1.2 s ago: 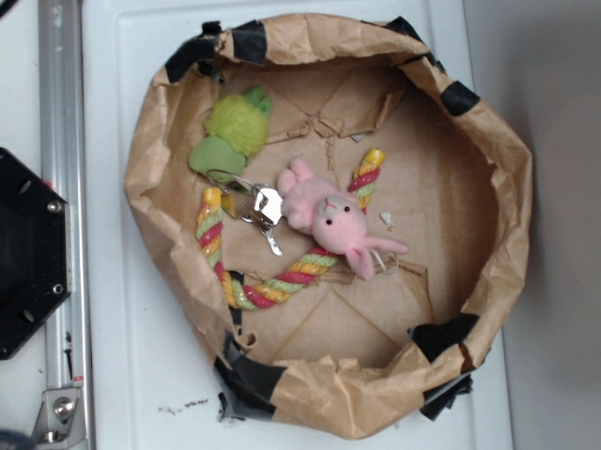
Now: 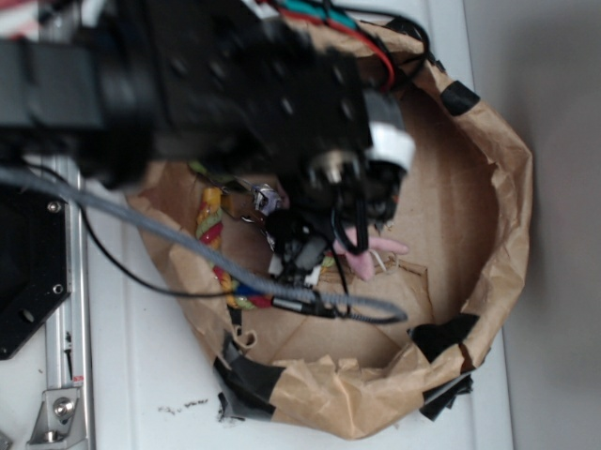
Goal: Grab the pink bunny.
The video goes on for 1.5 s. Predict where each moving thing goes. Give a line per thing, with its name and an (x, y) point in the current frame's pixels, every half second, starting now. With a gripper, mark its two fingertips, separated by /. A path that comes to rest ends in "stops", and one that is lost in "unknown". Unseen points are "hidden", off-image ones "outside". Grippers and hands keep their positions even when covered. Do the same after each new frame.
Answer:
pink plush bunny: (329, 216) (331, 219) (356, 210) (381, 201)
black robot gripper: (299, 238)/(346, 172) (306, 235)/(336, 193) (333, 228)/(364, 184) (359, 221)/(394, 171)

